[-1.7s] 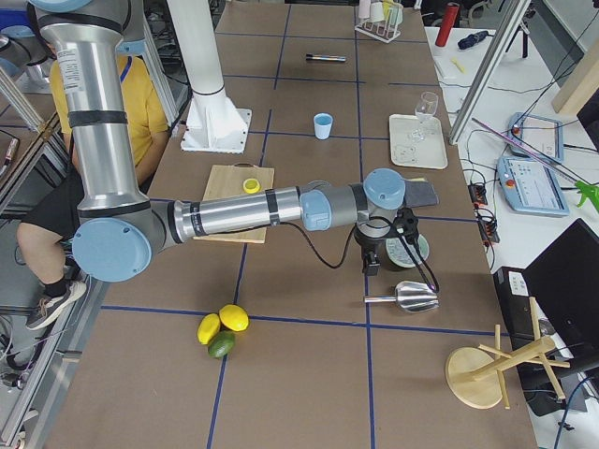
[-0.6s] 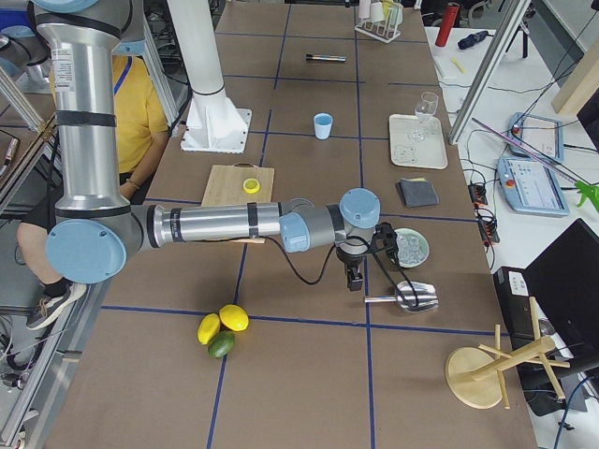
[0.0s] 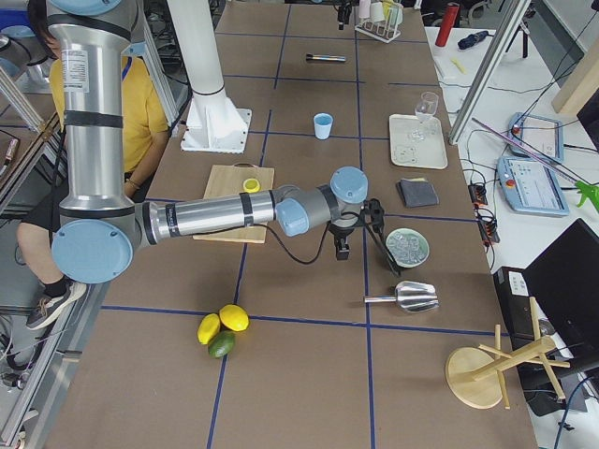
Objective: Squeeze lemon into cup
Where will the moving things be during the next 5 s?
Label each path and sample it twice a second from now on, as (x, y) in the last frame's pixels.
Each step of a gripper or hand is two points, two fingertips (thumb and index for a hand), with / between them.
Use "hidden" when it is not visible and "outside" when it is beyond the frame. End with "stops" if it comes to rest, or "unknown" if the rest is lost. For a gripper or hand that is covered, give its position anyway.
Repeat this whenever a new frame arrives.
yellow lemon slice: (251, 185) (251, 185) (251, 185) (251, 185) (251, 186) (252, 186) (253, 185) (254, 182) (263, 172) (283, 150) (303, 130)
robot's right gripper: (334, 228)/(339, 255) (297, 177)/(296, 198) (264, 166)/(262, 185) (256, 171)/(254, 188) (253, 177)/(251, 194) (252, 179)/(251, 193) (251, 179)/(250, 190) (251, 179)/(250, 188) (258, 172)/(257, 180) (278, 150)/(277, 158) (305, 124)/(303, 131)

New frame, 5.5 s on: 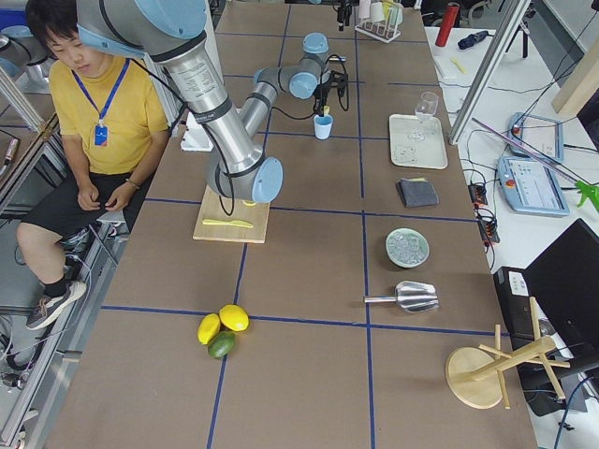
hand on the left: (95, 199)/(98, 208) (88, 147)/(92, 154) (81, 94)/(85, 100) (78, 79)/(83, 85) (78, 79)/(84, 84) (87, 103)/(92, 109) (84, 88)/(80, 87) (79, 69)/(70, 63) stops
robot's left gripper: (345, 26)/(340, 31) (345, 26)/(340, 31) (345, 26)/(340, 30) (345, 26)/(340, 31) (343, 40)/(340, 48) (343, 46)/(342, 56) (342, 49)/(341, 58) (341, 52)/(339, 60) (339, 55)/(337, 63) (338, 59)/(337, 62) (340, 54)/(340, 57)
robot's right gripper: (322, 110)/(321, 116) (327, 111)/(325, 117) (326, 112)/(324, 121) (325, 108)/(320, 125) (337, 127)/(332, 145) (342, 148)/(339, 168) (341, 147)/(339, 167) (341, 145)/(338, 165) (341, 144)/(338, 165) (341, 144)/(338, 164) (340, 139)/(337, 160)

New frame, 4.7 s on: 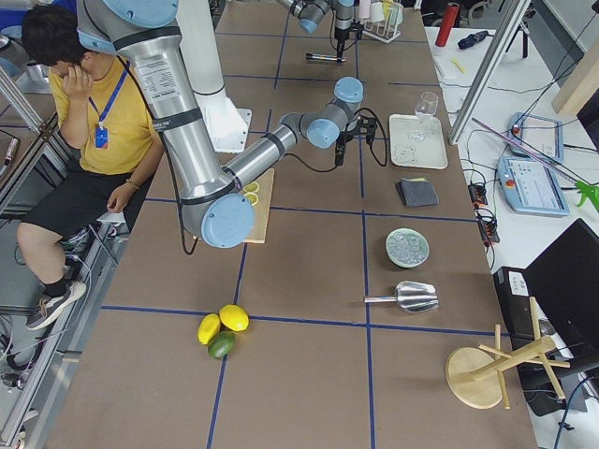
steel muddler with black tip: (326, 57) (323, 62) (321, 68) (323, 74) (327, 81) (328, 89) (328, 98) (328, 105) (327, 104) (327, 103) (337, 79)
hand on the left: (81, 70)/(72, 66) (81, 71)/(72, 67) (81, 72)/(73, 68) (91, 115)/(84, 115) (104, 172)/(99, 178) (110, 202)/(106, 212) stops
robot's left gripper: (338, 58)/(337, 61) (342, 53)/(341, 56) (338, 69)/(336, 71) (338, 80)/(334, 81) (337, 75)/(333, 76) (340, 71)/(337, 73) (341, 79)/(338, 81) (337, 89)/(334, 92) (334, 95)/(331, 98) (336, 86)/(332, 88) (344, 66)/(340, 68)
robot's right gripper: (340, 143)/(338, 164) (338, 138)/(336, 159) (342, 141)/(338, 163) (344, 152)/(340, 174) (344, 157)/(339, 179) stops

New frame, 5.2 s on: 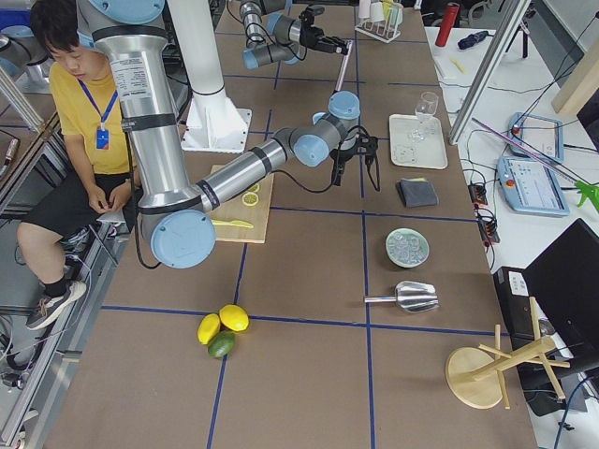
steel muddler with black tip: (343, 68) (350, 67) (357, 65) (353, 62) (344, 58) (335, 54) (331, 53) stops
robot's left gripper: (351, 51)/(348, 52) (372, 47)/(369, 50) (377, 56)/(375, 59) (365, 52)/(363, 55) (353, 52)/(352, 55) (345, 52)/(345, 55) (344, 53)/(343, 57) (343, 53)/(342, 57) stops

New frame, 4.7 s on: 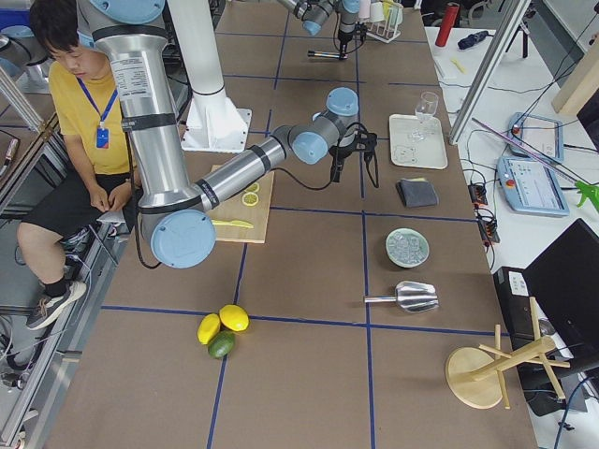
robot's left gripper: (339, 55)/(339, 59) (339, 54)/(339, 59) (344, 46)/(343, 57) (356, 16)/(351, 25) outside outside outside outside outside outside outside
robot's right gripper: (342, 159)/(336, 180) (341, 158)/(336, 180) (340, 157)/(334, 179) (344, 167)/(338, 191) (356, 211)/(356, 237) (354, 247)/(358, 277) (352, 251)/(356, 281) (354, 246)/(359, 276) (353, 241)/(358, 271) (352, 246)/(357, 276) (352, 248)/(357, 278)

